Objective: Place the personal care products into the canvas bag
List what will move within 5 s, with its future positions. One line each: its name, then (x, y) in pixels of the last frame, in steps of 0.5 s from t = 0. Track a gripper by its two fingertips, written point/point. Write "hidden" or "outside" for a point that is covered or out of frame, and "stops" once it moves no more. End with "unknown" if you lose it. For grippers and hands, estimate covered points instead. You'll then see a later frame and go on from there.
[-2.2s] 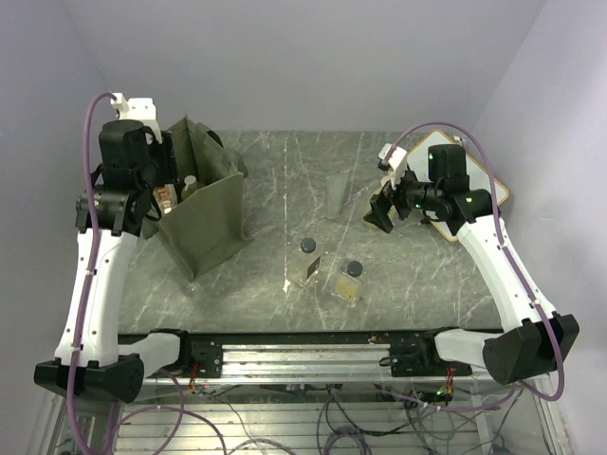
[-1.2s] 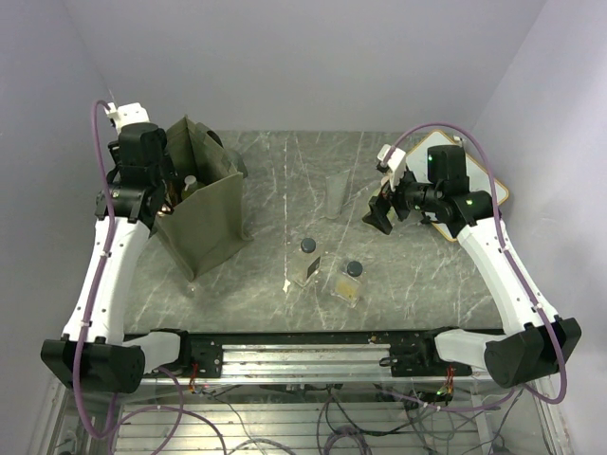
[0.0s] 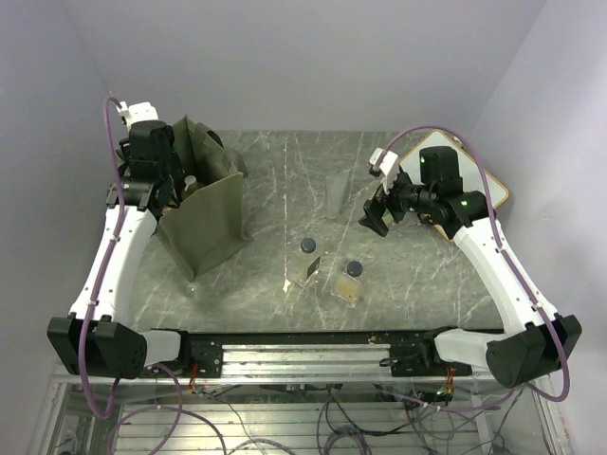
clear bottle with pale gold contents: (170, 194) (174, 188) (185, 180) (193, 174) (195, 173) (197, 176) (199, 180) (201, 184) hidden hidden hidden
robot's left gripper: (145, 166)/(167, 160) (156, 152)/(180, 152) (188, 159)/(208, 169) (196, 162)/(214, 174) (189, 166)/(203, 178) (193, 175)/(204, 188) (197, 183)/(206, 197) (206, 192)/(214, 207) (212, 197)/(218, 211) (217, 197)/(222, 212) (218, 206)/(223, 220)

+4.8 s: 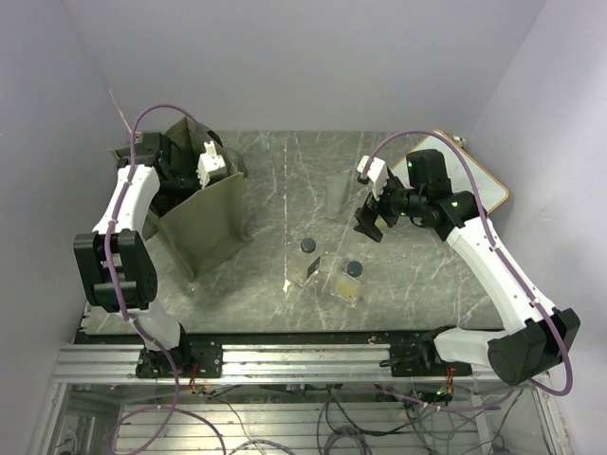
robot's left gripper: (218, 201)/(223, 216) (218, 209)/(222, 223) (218, 210)/(223, 224) (217, 207)/(224, 226) (215, 204)/(222, 222) (210, 185)/(218, 205) (200, 166)/(211, 189) (187, 134)/(209, 156) (234, 140)/(255, 167) (285, 174)/(299, 205) (317, 224)/(329, 252)
robot's right gripper: (354, 227)/(369, 196) (354, 228)/(369, 197) (354, 228)/(370, 197) (355, 228)/(370, 197) (354, 229)/(369, 197) (355, 228)/(370, 197) (354, 229)/(369, 197) (354, 228)/(369, 197) (367, 209)/(390, 183) (381, 201)/(408, 178) (384, 204)/(410, 182)

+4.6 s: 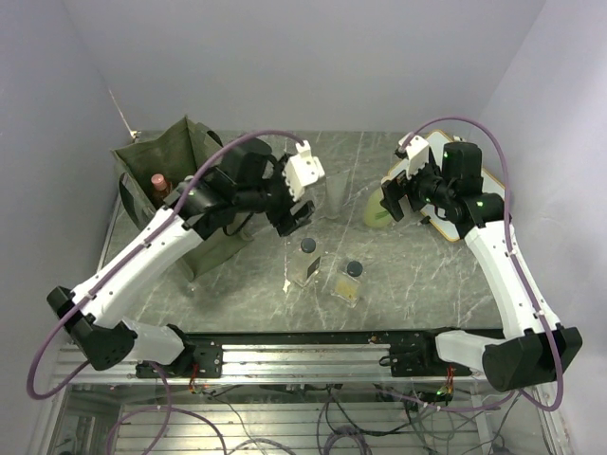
clear bottle with black label: (306, 264) (306, 264) (306, 264) (306, 264) (306, 264) (298, 258) (285, 227) (253, 200) (210, 184) (169, 169) (173, 181)
robot's left gripper: (298, 192)/(310, 221) (318, 225)/(331, 254) (310, 230)/(326, 259) (304, 238)/(318, 261) (305, 242)/(315, 258) (300, 241)/(309, 256) (285, 210)/(293, 227) (250, 160)/(263, 178) (174, 129)/(197, 143) (154, 131)/(178, 140) (159, 146)/(181, 157)

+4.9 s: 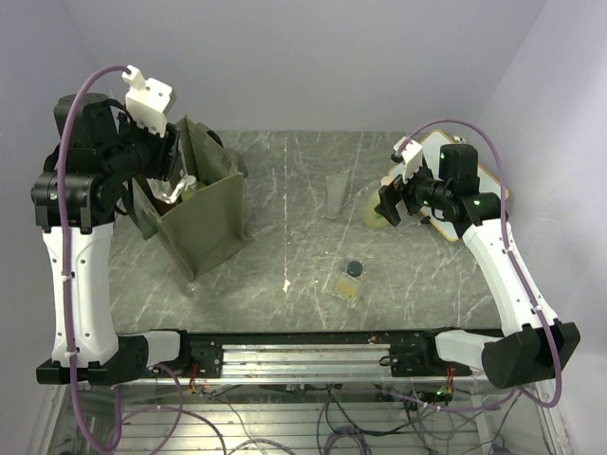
clear bottle with black label: (170, 180) (183, 183) (196, 180) (204, 176) (204, 175) (187, 181) (173, 188) (172, 191) (177, 192) (183, 193) hidden
robot's left gripper: (159, 143)/(181, 153) (174, 161)/(192, 174) (195, 163)/(210, 176) (206, 164)/(219, 175) (209, 163)/(221, 175) (182, 157)/(198, 169) (160, 163)/(181, 168) (160, 173)/(181, 174) (164, 178)/(184, 178) (172, 185)/(191, 183) (181, 190)/(199, 188)

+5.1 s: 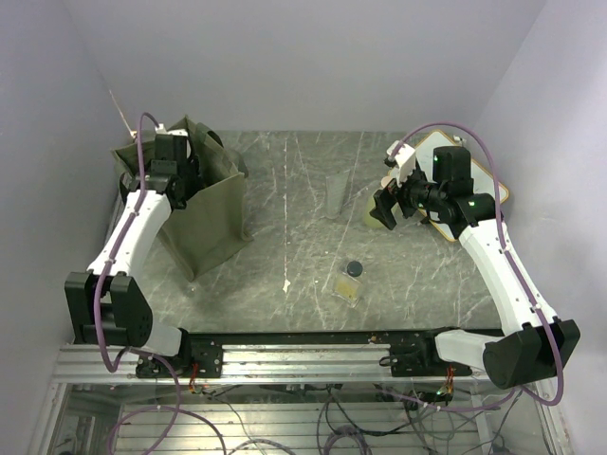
robot's left gripper: (183, 194)/(201, 191) (189, 202)/(207, 200) (191, 203)/(208, 202) (190, 201)/(210, 199) (186, 192)/(214, 190) (178, 173)/(209, 172) (160, 150)/(198, 153) (203, 136)/(235, 160) (297, 196)/(301, 232) (347, 249)/(336, 281) (361, 266)/(347, 295)
robot's right gripper: (371, 212)/(393, 187) (370, 212)/(392, 187) (370, 212)/(392, 187) (370, 213)/(392, 187) (368, 213)/(390, 188) (368, 214)/(390, 188) (368, 212)/(390, 186) (370, 212)/(393, 186) (386, 204)/(413, 182) stops

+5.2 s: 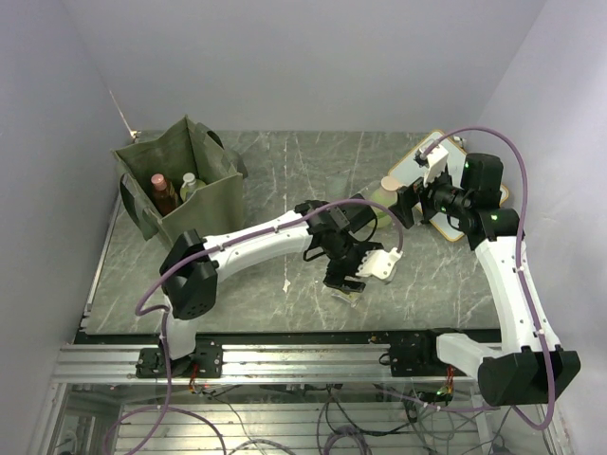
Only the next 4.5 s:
clear bottle with yellow label: (348, 283) (344, 281) (338, 278) (315, 247) (284, 206) (244, 175) (209, 167) (182, 172) (164, 179) (162, 188)
robot's left gripper: (361, 272)/(349, 296) (361, 275)/(353, 291) (346, 268)/(338, 285) (314, 232)/(311, 252) (281, 184)/(285, 207) (233, 153)/(247, 174) (171, 118)/(196, 128) (150, 134)/(176, 136) (131, 148)/(156, 143) (128, 158)/(150, 149)

